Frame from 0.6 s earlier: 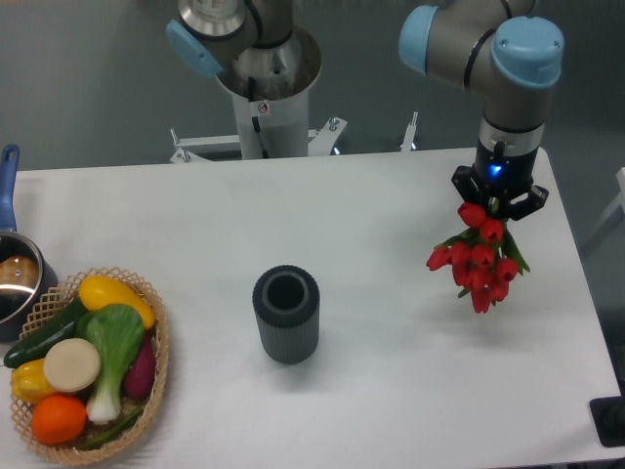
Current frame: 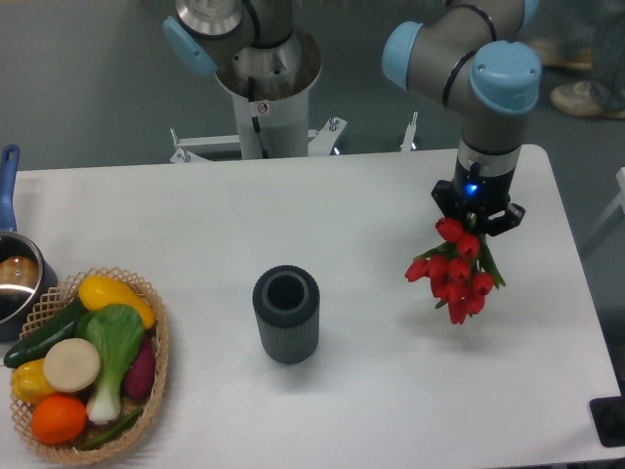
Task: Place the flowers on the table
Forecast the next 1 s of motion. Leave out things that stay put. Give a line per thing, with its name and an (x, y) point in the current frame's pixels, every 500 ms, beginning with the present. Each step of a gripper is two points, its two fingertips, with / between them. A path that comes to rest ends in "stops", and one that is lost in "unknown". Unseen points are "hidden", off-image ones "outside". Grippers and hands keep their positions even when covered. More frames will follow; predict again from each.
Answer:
bunch of red tulips: (457, 270) (427, 289) (393, 304)
black two-finger gripper: (464, 227)/(477, 233) (436, 250)/(449, 256) (409, 245)/(464, 271)

